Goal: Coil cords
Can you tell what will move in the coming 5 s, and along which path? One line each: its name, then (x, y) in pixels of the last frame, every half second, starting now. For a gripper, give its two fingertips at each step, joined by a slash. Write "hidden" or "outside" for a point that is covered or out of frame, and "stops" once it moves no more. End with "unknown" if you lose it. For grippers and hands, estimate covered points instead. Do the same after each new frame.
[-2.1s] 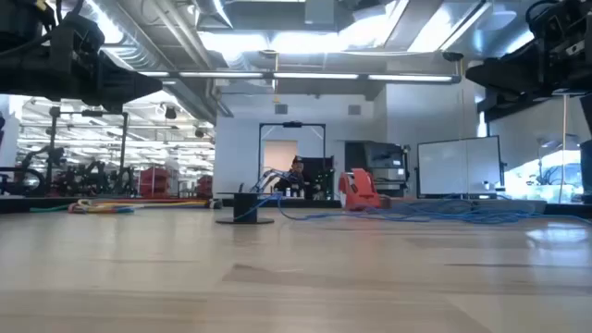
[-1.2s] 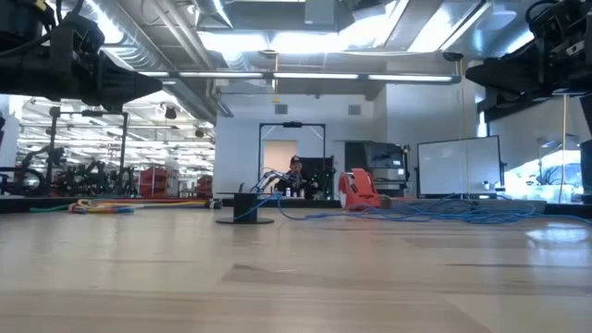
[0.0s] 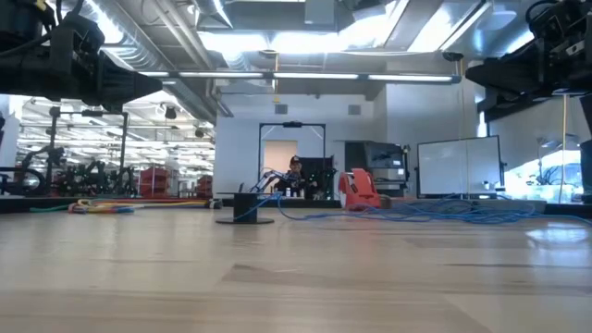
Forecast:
robot's left gripper: (163, 89)/(163, 89) (163, 89)/(163, 89) (163, 89)/(163, 89) (163, 89)/(163, 89) (163, 89)/(163, 89) (163, 89)/(163, 89) (163, 89)/(163, 89) (164, 80)/(163, 79) (162, 33)/(161, 32) (193, 62)/(193, 61) (222, 114)/(221, 113)
robot's right gripper: (466, 77)/(465, 78) (466, 77)/(465, 78) (466, 77)/(465, 78) (466, 77)/(465, 78) (466, 77)/(465, 78) (466, 77)/(465, 78) (466, 77)/(465, 78) (469, 53)/(467, 55) (463, 32)/(461, 36) (410, 13)/(407, 25) (327, 86)/(321, 87)

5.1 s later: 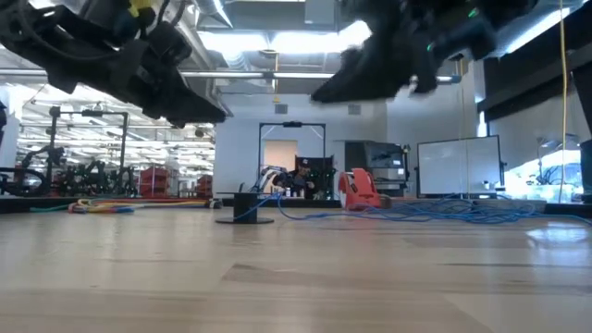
black spool: (245, 208) (244, 206) (243, 201) (243, 187) (254, 171) (265, 154) (269, 158) (271, 166) (270, 165) (274, 129) (277, 101)
robot's left gripper: (225, 121)/(224, 120) (220, 175)/(219, 175) (224, 190)/(223, 190) (236, 170)/(235, 170) (244, 120)/(243, 119) (250, 126)/(248, 123) (263, 138)/(260, 136) (263, 148)/(260, 147) (268, 146)/(266, 146) (267, 133)/(267, 133) (270, 92)/(270, 92)
robot's right gripper: (315, 113)/(307, 109) (273, 196)/(264, 177) (260, 197)/(253, 178) (261, 182)/(261, 180) (294, 160)/(294, 160) (289, 151)/(290, 151) (292, 164)/(292, 164) (292, 165)/(293, 165) (291, 164)/(292, 163) (352, 150)/(351, 148) (313, 148)/(316, 149)

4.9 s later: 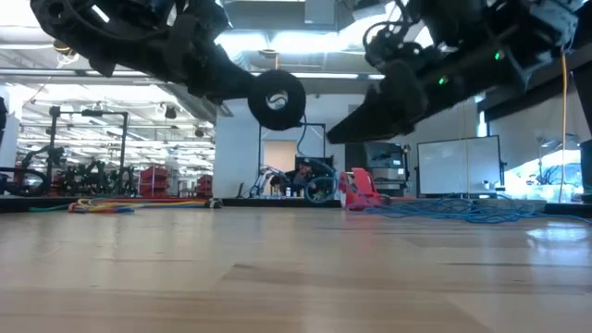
black spool: (277, 100) (278, 98) (279, 78) (281, 50) (281, 34) (279, 40) (283, 34) (281, 33) (280, 32) (280, 35) (285, 26)
robot's left gripper: (270, 90)/(270, 90) (269, 92)/(269, 92) (267, 90)/(267, 90) (279, 41)/(279, 41) (268, 31)/(268, 31) (268, 33)/(268, 33) (271, 27)/(271, 27) (269, 26)/(269, 26) (269, 26)/(269, 26) (269, 29)/(269, 28) (280, 23)/(280, 23)
robot's right gripper: (323, 141)/(326, 143) (338, 181)/(339, 177) (355, 198)/(355, 197) (376, 202)/(376, 202) (364, 145)/(365, 143) (325, 127)/(335, 123) (322, 129)/(331, 121) (328, 127)/(334, 123) (325, 144)/(333, 140) (318, 142)/(319, 142) (295, 124)/(295, 124)

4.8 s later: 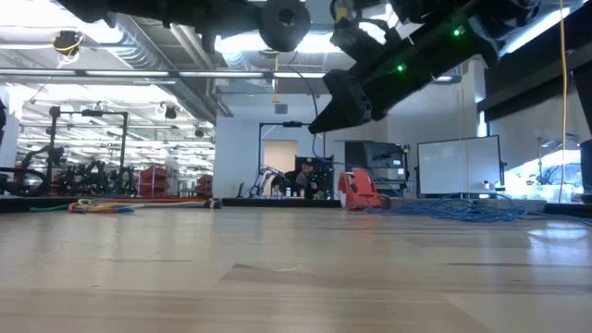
black spool: (285, 23) (286, 31) (288, 39) (289, 38) (288, 33) (288, 29) (288, 22) (289, 15) (289, 12) (289, 17) (289, 22)
robot's left gripper: (273, 17)/(273, 17) (282, 52)/(282, 52) (279, 68)/(279, 68) (278, 23)/(278, 23) (280, 16)/(280, 16) (281, 13)/(281, 13) (282, 3)/(282, 3) outside outside (283, 9)/(283, 9) (285, 5)/(285, 5)
robot's right gripper: (311, 130)/(311, 130) (276, 89)/(276, 89) (323, 39)/(323, 39) (338, 105)/(338, 105) (305, 93)/(308, 94) (373, 54)/(378, 58) outside/(330, 7) (300, 26)/(302, 34) (301, 43)/(302, 43) (324, 2)/(322, 11) (314, 28)/(314, 36)

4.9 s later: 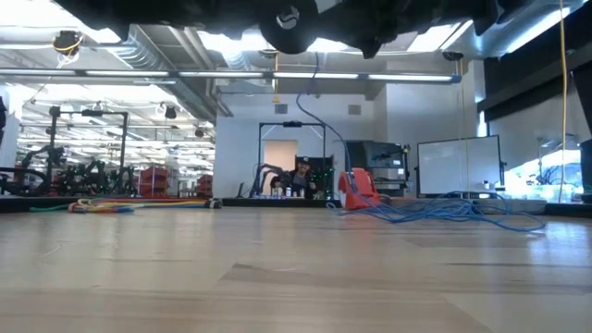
black spool: (289, 21) (290, 25) (297, 26) (312, 22) (323, 21) (329, 25) (332, 27) (337, 31) (331, 55) (325, 47) (324, 25)
blue cord: (426, 198) (426, 198) (426, 198) (428, 198) (429, 198) (430, 199) (429, 199) (412, 191) (401, 184) (398, 187) (397, 189)
robot's left gripper: (285, 5)/(285, 5) (286, 13)/(286, 13) (286, 12)/(286, 12) (286, 13)/(286, 12) (288, 52)/(287, 48) (344, 97)/(349, 94) (348, 97)/(349, 96) (286, 72)/(286, 72) (298, 2)/(298, 2) (354, 22)/(354, 22) (349, 71)/(349, 71)
robot's right gripper: (312, 27)/(312, 35) (319, 15)/(317, 26) (308, 29)/(309, 37) (310, 35)/(310, 35) (348, 19)/(348, 19) (348, 30)/(348, 30) (347, 32)/(347, 32) (353, 30)/(354, 30) (346, 61)/(347, 61) (339, 52)/(340, 52) (338, 27)/(338, 27)

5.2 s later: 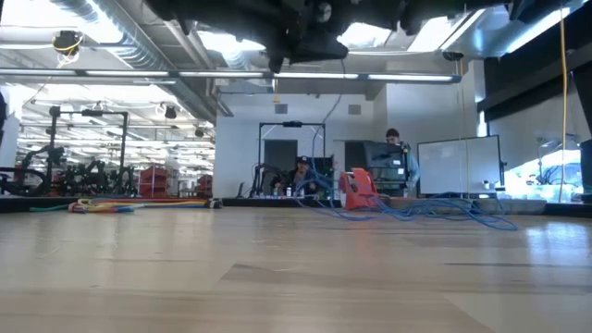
black spool: (326, 15) hidden (366, 2) (349, 21) (344, 25) (353, 14) (363, 2) (364, 1) (362, 2) (367, 10) (370, 21)
blue cord: (396, 189) (404, 183) (398, 183) (390, 188) (388, 190) (388, 191) (388, 191) (385, 191) (381, 194) (378, 194) (376, 192)
robot's left gripper: (348, 72)/(348, 72) (348, 72)/(349, 72) (334, 85)/(334, 85) (280, 38)/(280, 38) (308, 0)/(308, 0) (344, 45)/(344, 45) (339, 72)/(339, 72) (330, 91)/(330, 91) (290, 146)/(290, 146) (258, 146)/(256, 145) (298, 55)/(300, 48)
robot's right gripper: (345, 9)/(345, 10) outside outside (357, 2)/(357, 2) (333, 47)/(333, 47) outside outside outside outside outside (373, 36)/(373, 36)

